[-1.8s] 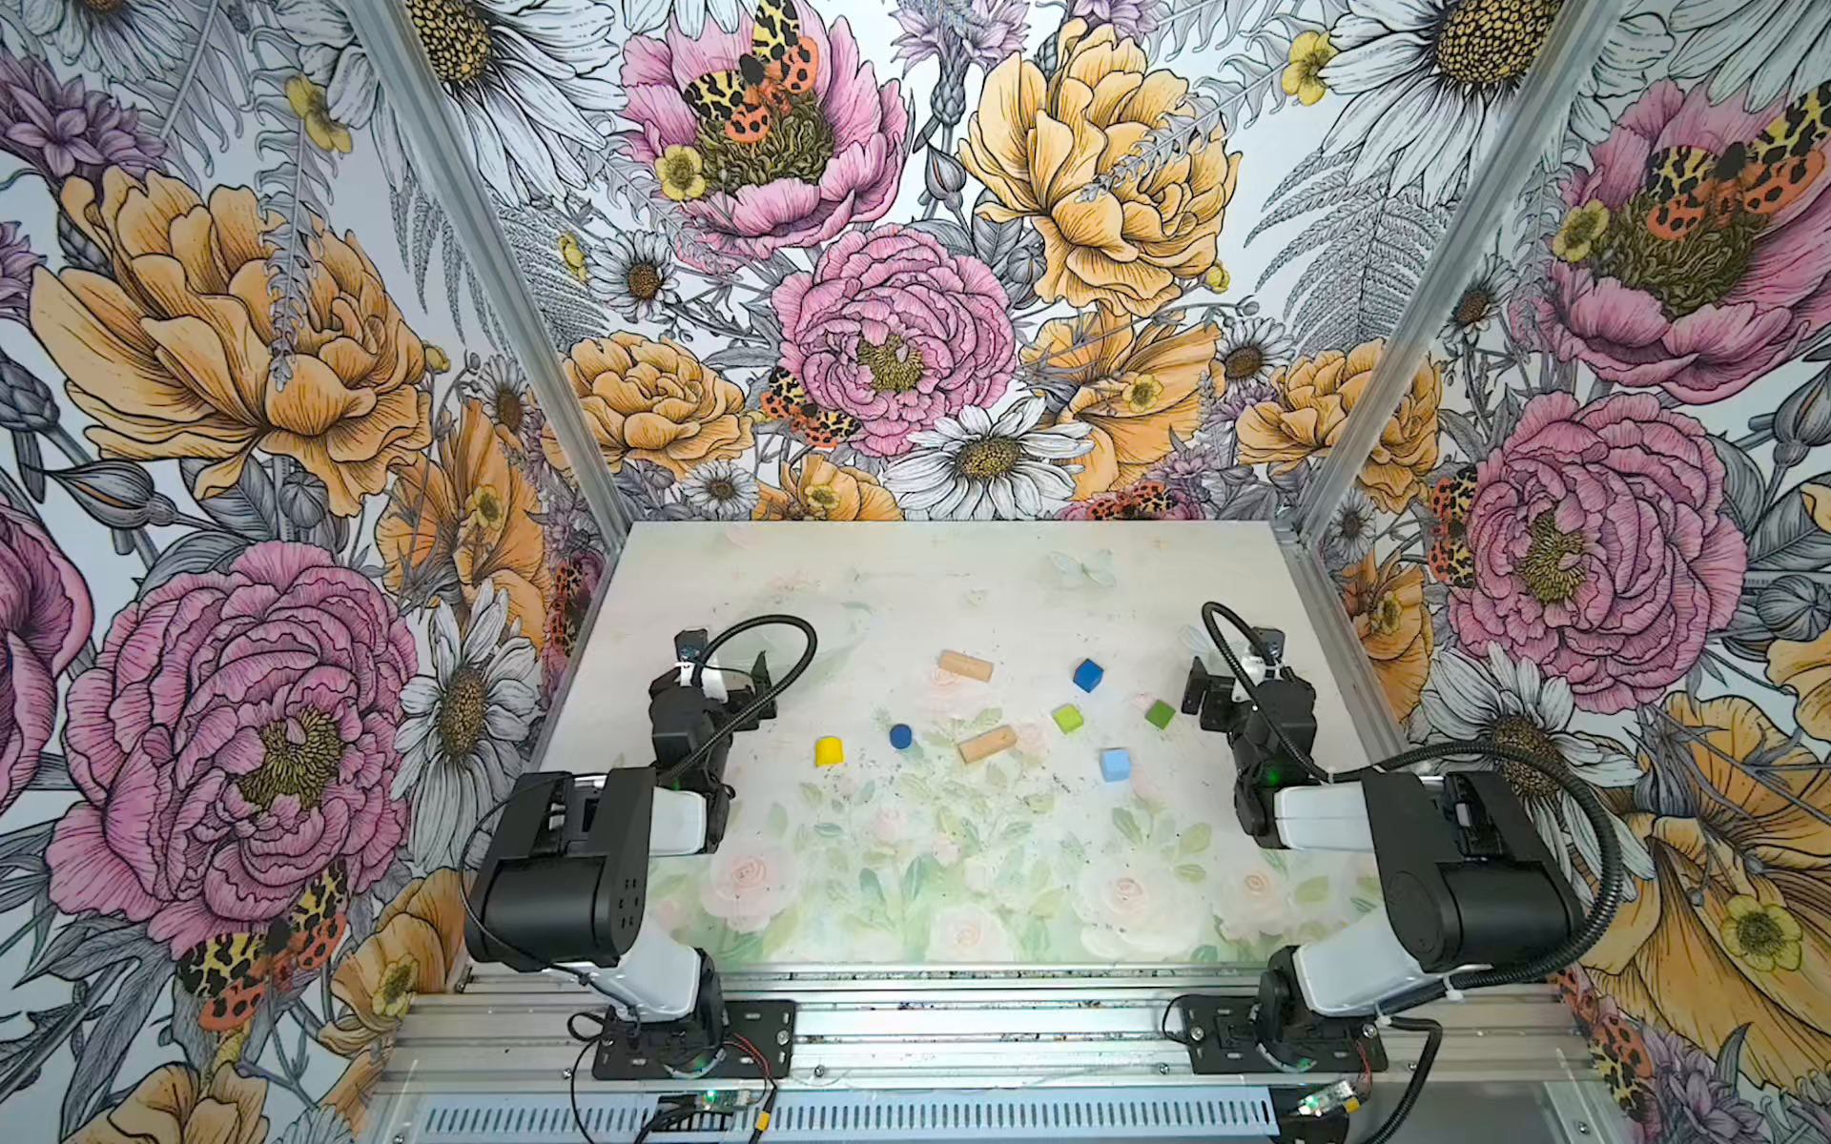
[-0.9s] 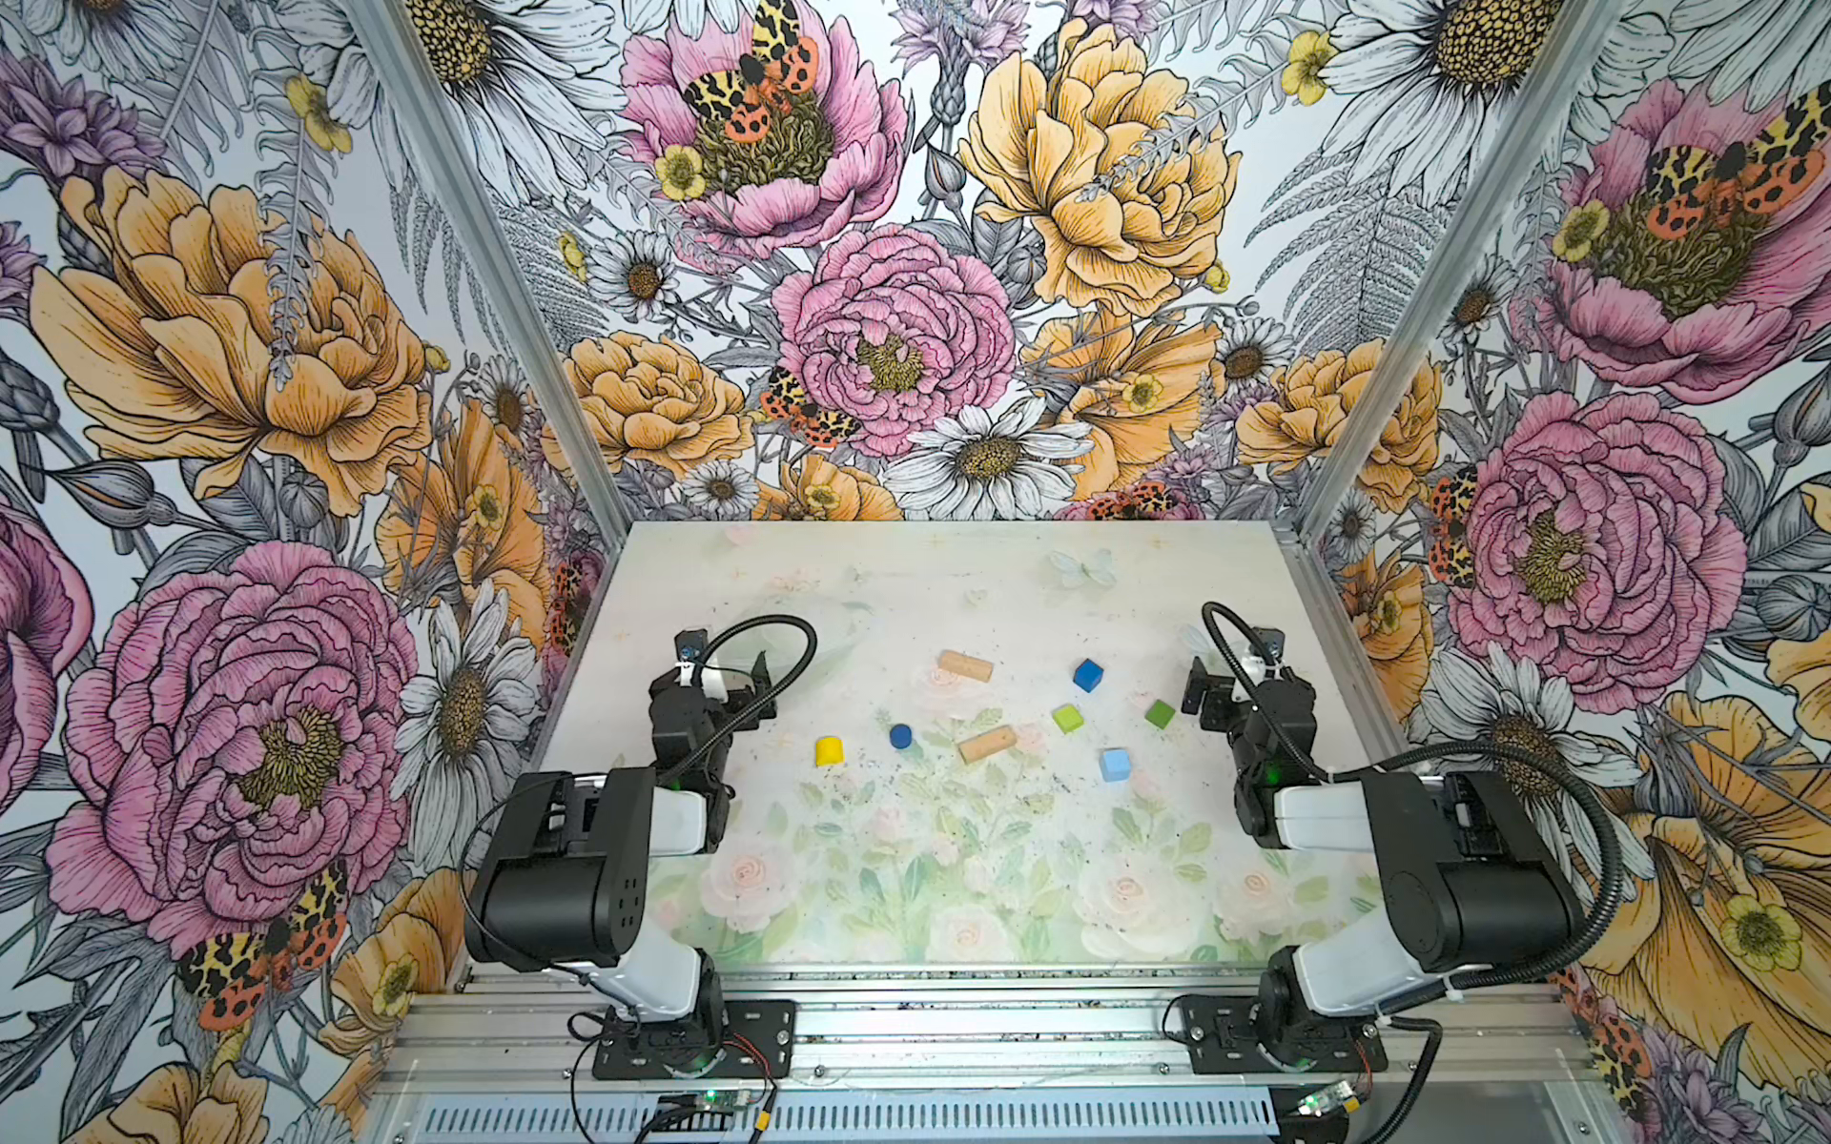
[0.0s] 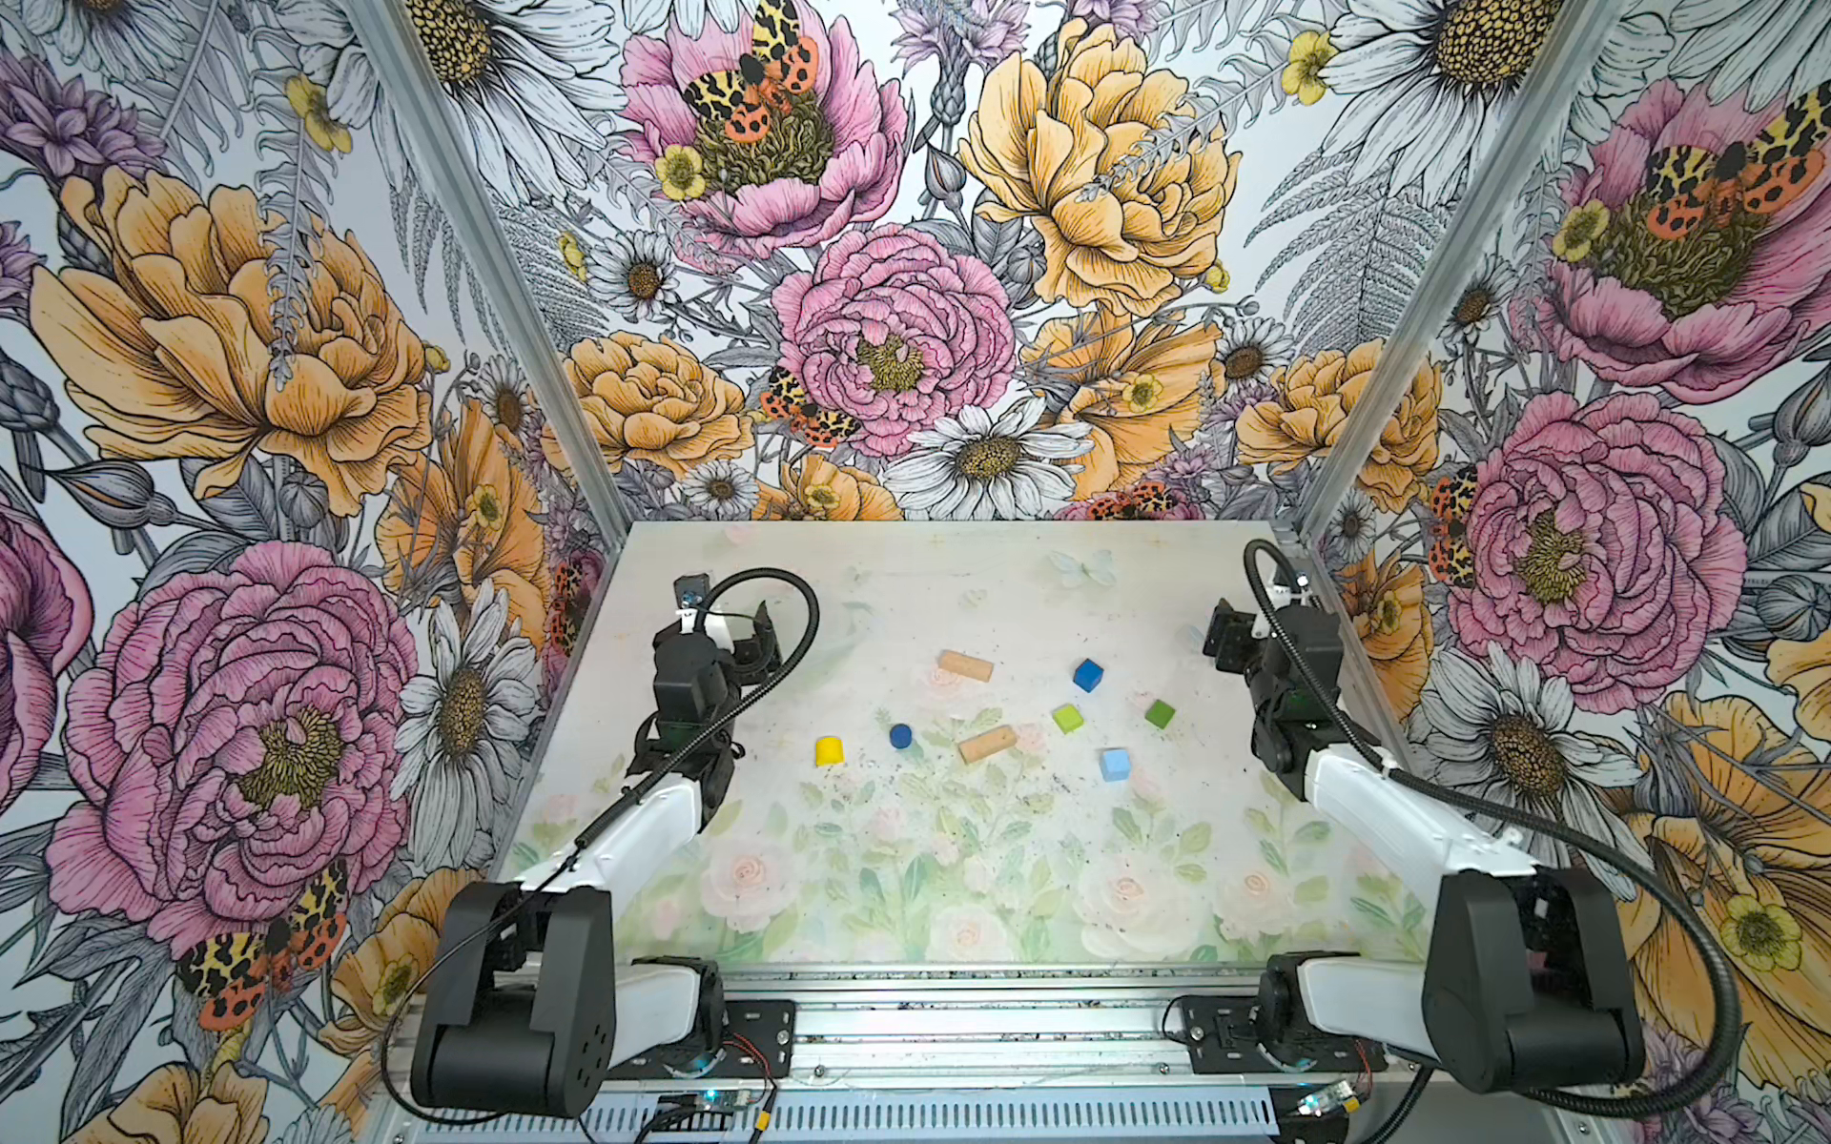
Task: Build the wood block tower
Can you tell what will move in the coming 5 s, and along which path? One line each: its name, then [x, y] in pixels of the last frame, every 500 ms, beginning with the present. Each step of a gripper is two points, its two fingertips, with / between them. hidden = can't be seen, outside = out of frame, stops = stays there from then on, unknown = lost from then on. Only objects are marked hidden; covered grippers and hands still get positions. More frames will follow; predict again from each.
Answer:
robot's left gripper: [697, 616]/[764, 608] [787, 607]/[848, 607] [797, 622]/[859, 620] [799, 623]/[861, 620] [801, 624]/[861, 621] [799, 626]/[860, 624] [794, 631]/[855, 628] [788, 636]/[850, 633] [786, 640]/[848, 637] [785, 640]/[848, 637] [808, 619]/[862, 617]
robot's right gripper: [1220, 605]/[1286, 615] [1031, 665]/[1085, 647] [963, 739]/[1019, 708] [953, 748]/[1009, 721] [958, 749]/[1014, 724] [965, 748]/[1014, 730] [968, 744]/[1018, 735] [970, 747]/[1021, 743] [968, 749]/[1021, 744] [965, 756]/[1029, 750] [998, 685]/[1054, 686]

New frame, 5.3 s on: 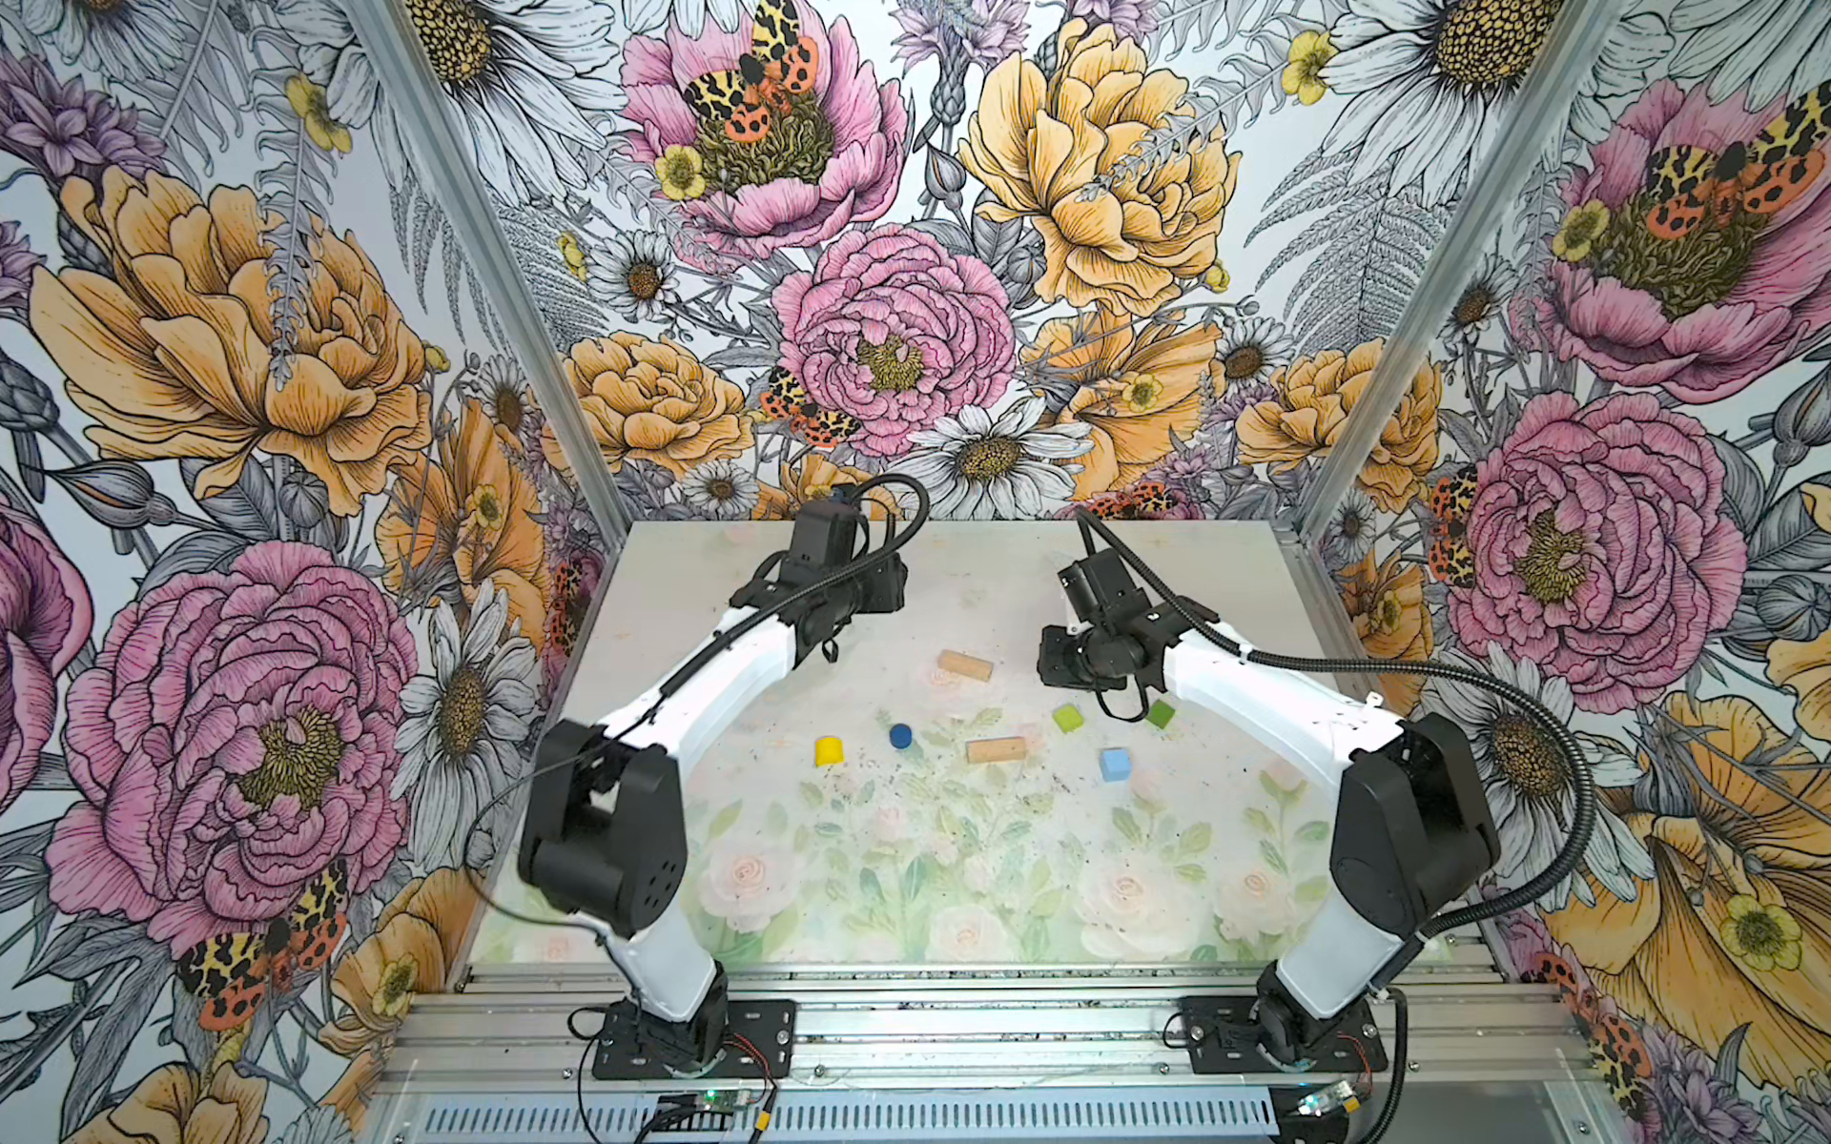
wooden rectangular block: [964, 664] [964, 664] [964, 664] [964, 664] [964, 665] [964, 668] [964, 671] [966, 672] [969, 672] [978, 683] [990, 703]
robot's left gripper: [864, 574]/[904, 572] [908, 609]/[936, 605] [926, 635]/[947, 633] [939, 643]/[956, 641] [944, 652]/[954, 651] [934, 657]/[953, 655] [932, 659]/[946, 657] [936, 663]/[948, 662] [944, 670]/[952, 669] [954, 683]/[960, 682] [974, 721]/[980, 721]
robot's right gripper: [1038, 668]/[1060, 670] [990, 657]/[1012, 664] [982, 666]/[999, 673] [980, 669]/[996, 676] [984, 668]/[999, 675] [983, 667]/[998, 674] [983, 666]/[995, 672] [983, 667]/[995, 672] [987, 668]/[994, 671] [996, 674]/[1003, 677] [1009, 687]/[1016, 690]

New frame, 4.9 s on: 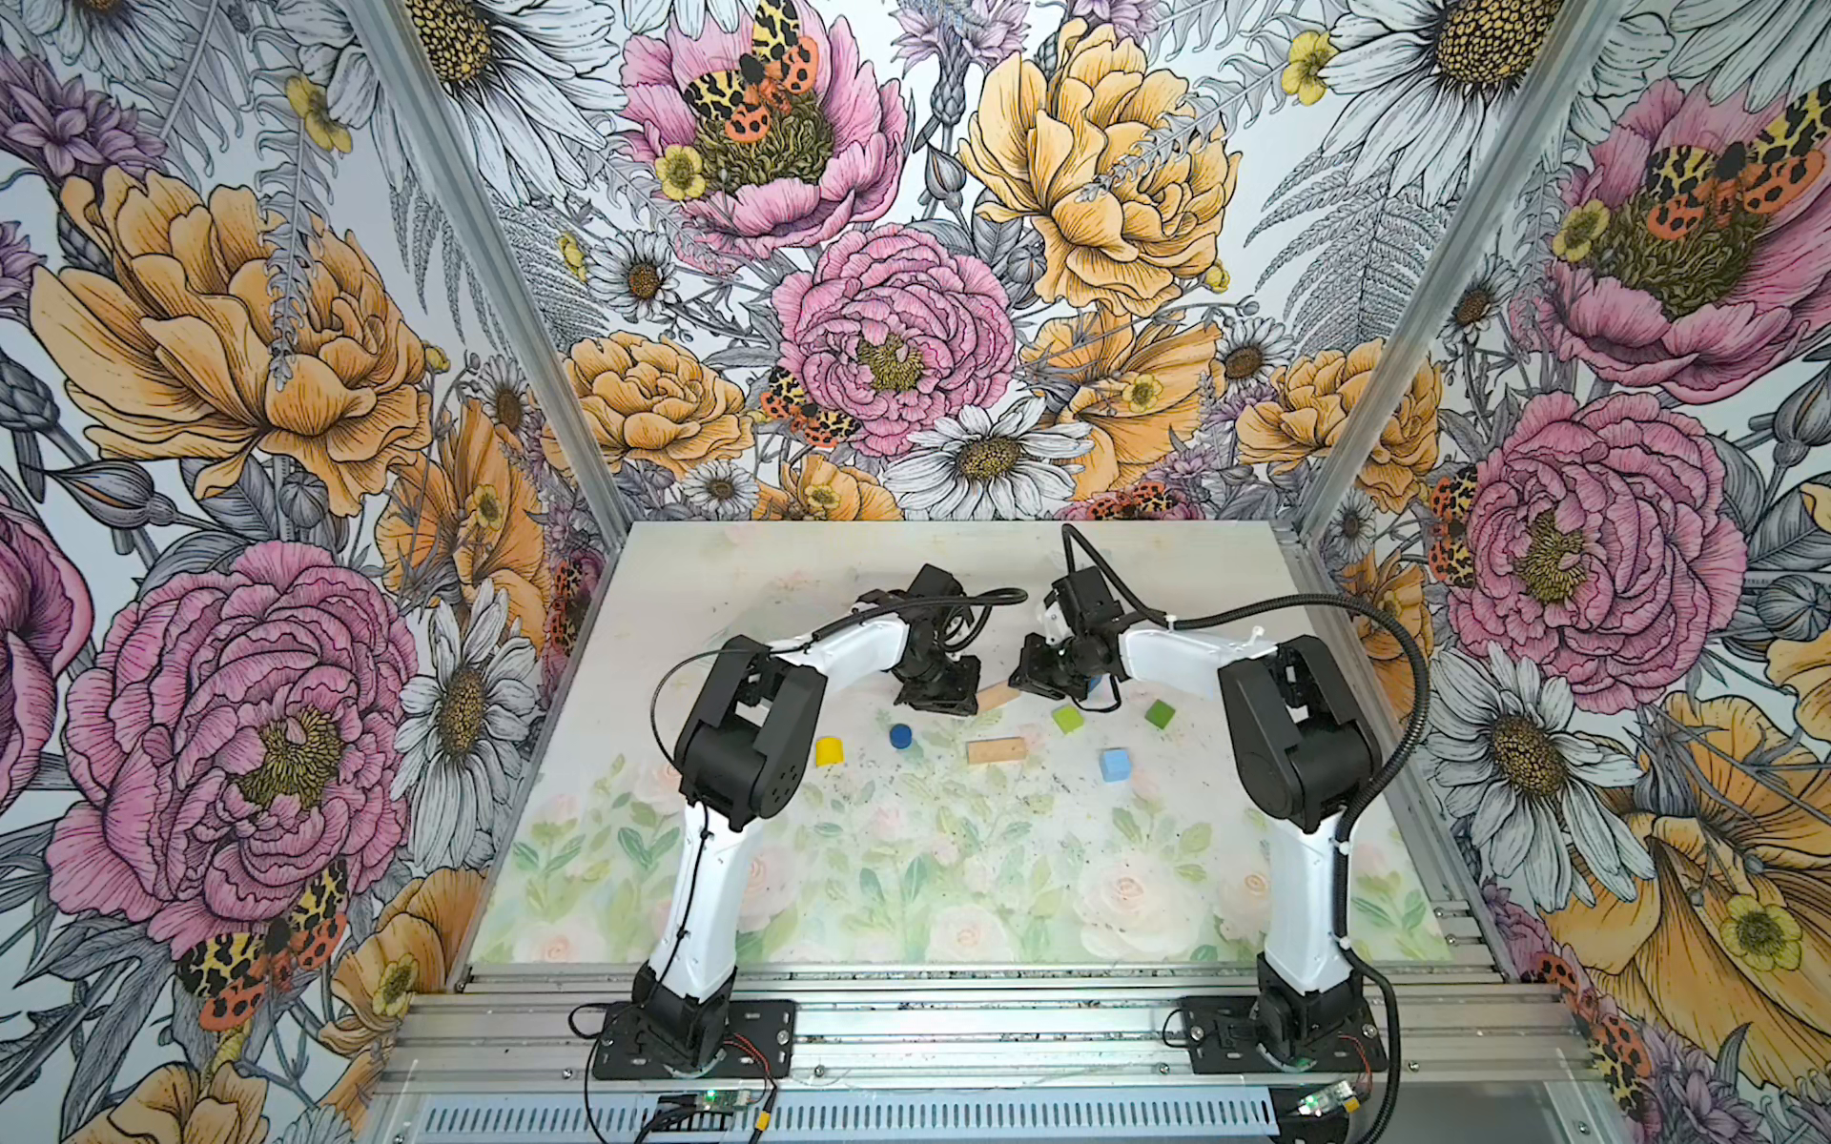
robot's left gripper: [972, 713]/[978, 713] [969, 741]/[975, 742] [965, 739]/[971, 739] [964, 736]/[971, 736] [970, 715]/[978, 716] [945, 745]/[961, 746] [957, 756]/[971, 755] stops
robot's right gripper: [1009, 684]/[1016, 687] [1004, 702]/[1011, 704] [1007, 710]/[1014, 712] [1008, 717]/[1017, 719] [1014, 729]/[1029, 733] [1025, 751]/[1046, 757] [1015, 748]/[1030, 753] [1011, 748]/[1024, 752] stops

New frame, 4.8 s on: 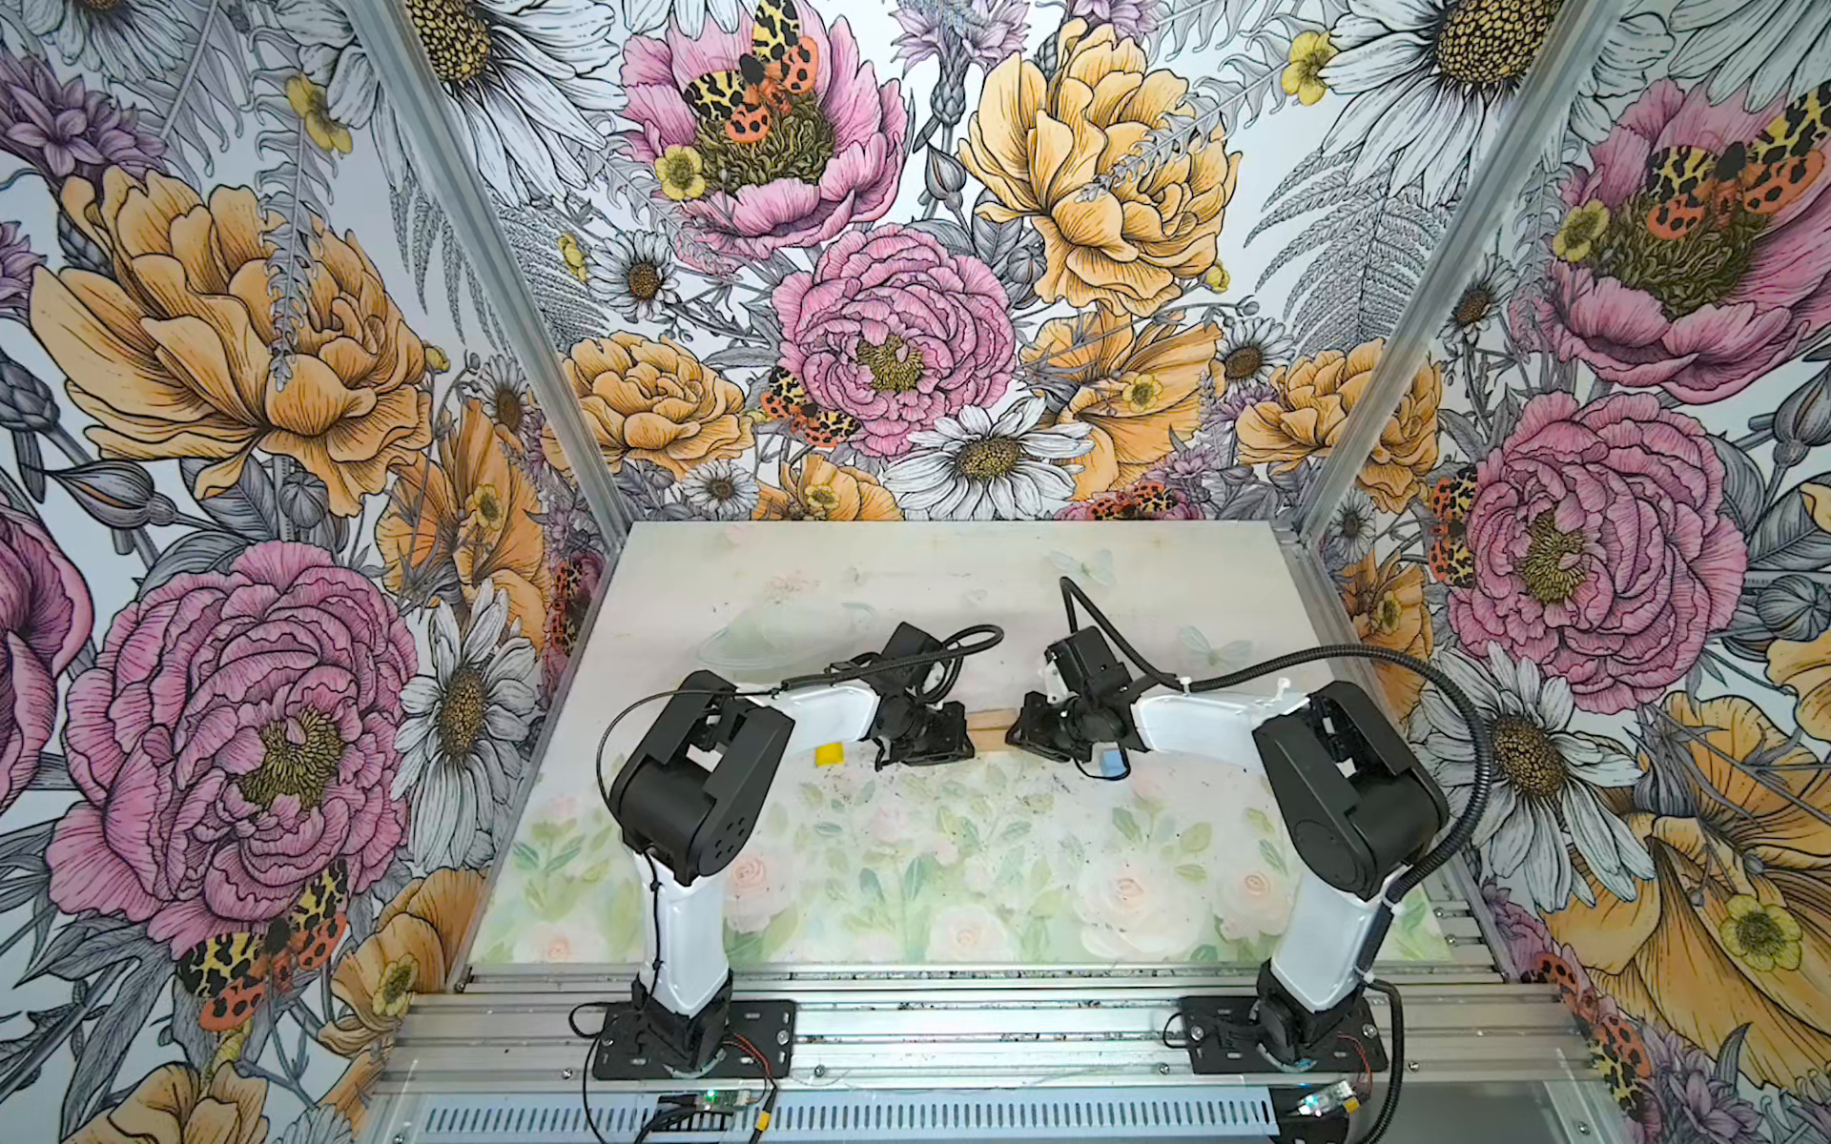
robot's left gripper: [964, 756]/[974, 755] [964, 754]/[974, 753] [964, 752]/[973, 750] [963, 749]/[974, 747] [962, 747]/[978, 744] [958, 748]/[979, 745] [946, 752]/[968, 748] [905, 667]/[933, 663] [806, 644]/[849, 636] [778, 653]/[825, 644] [775, 653]/[823, 643]
robot's right gripper: [1007, 740]/[1018, 744] [1006, 736]/[1017, 740] [1005, 736]/[1017, 740] [1000, 732]/[1017, 738] [995, 729]/[1017, 737] [992, 727]/[1020, 737] [1001, 731]/[1033, 744] [1046, 692]/[1081, 705] [1103, 689]/[1147, 701] [1124, 736]/[1171, 749] [1126, 742]/[1174, 756]

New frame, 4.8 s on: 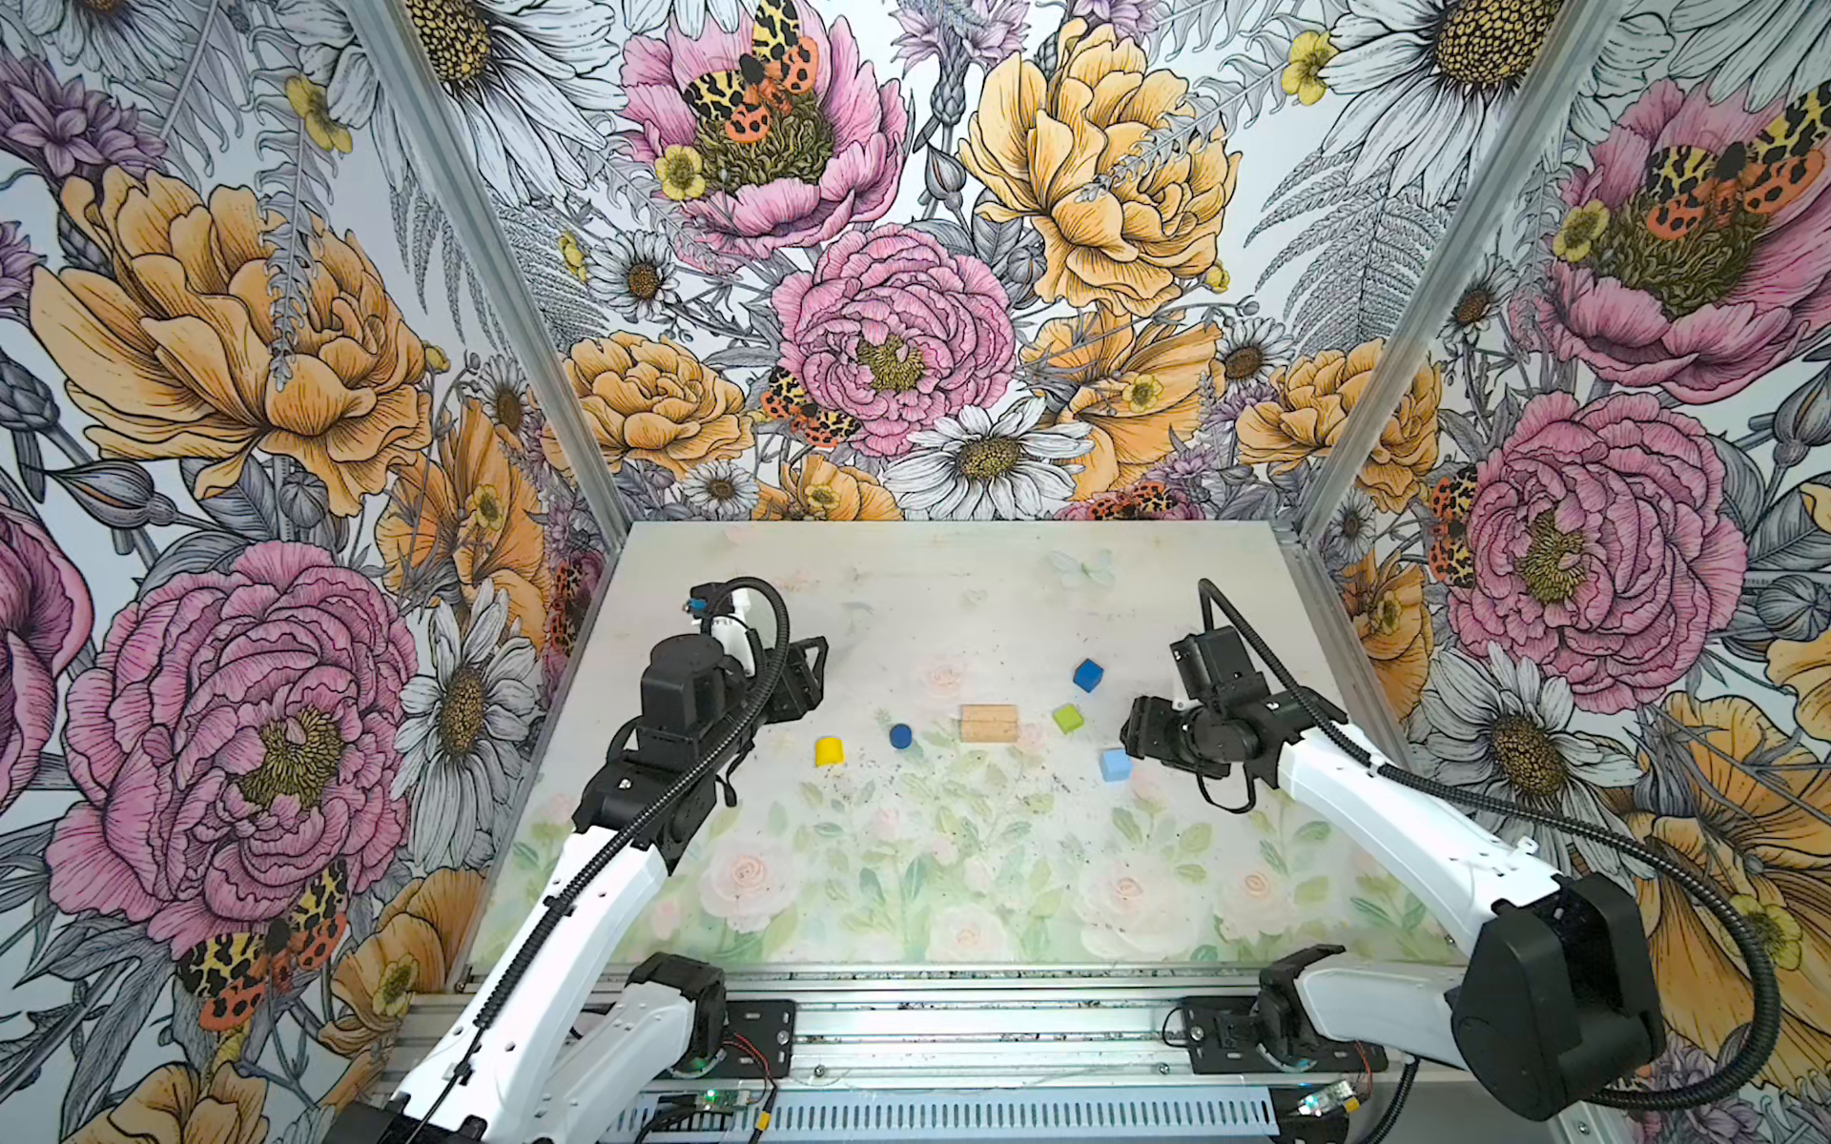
robot's right gripper: [1124, 735]/[1171, 748] [1126, 750]/[1175, 764] [1102, 751]/[1152, 759] [1100, 750]/[1150, 755] [1096, 754]/[1134, 758] [1098, 758]/[1127, 761] [1099, 760]/[1120, 762] [1067, 720]/[1088, 721] [997, 696]/[1017, 695] [973, 705]/[994, 703] [974, 707]/[994, 706]

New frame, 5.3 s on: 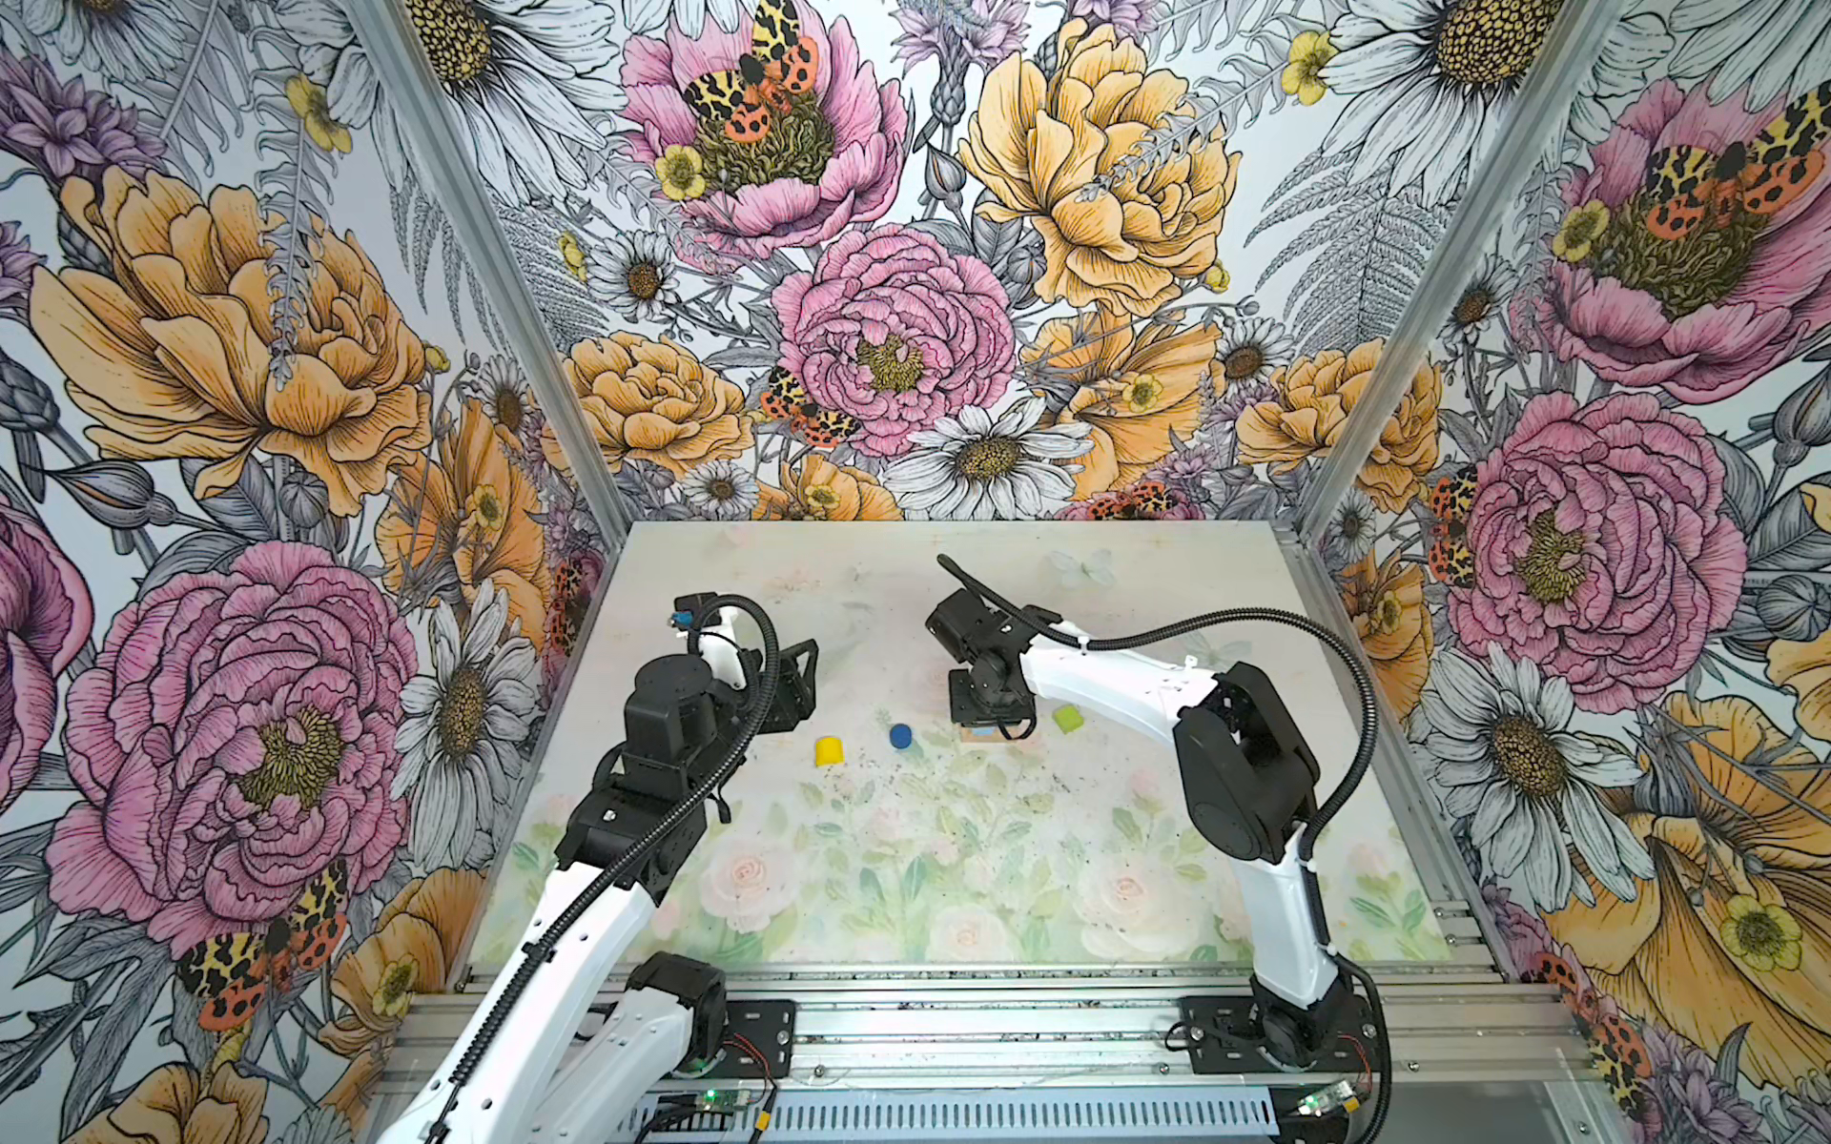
robot's right gripper: [974, 713]/[994, 712] [972, 713]/[993, 712] [973, 715]/[993, 714] [971, 713]/[991, 712] [973, 712]/[993, 712] [973, 712]/[993, 712] [972, 714]/[992, 713] [971, 714]/[993, 713] [966, 714]/[998, 713] [957, 705]/[1006, 705] [1016, 654]/[1067, 650]

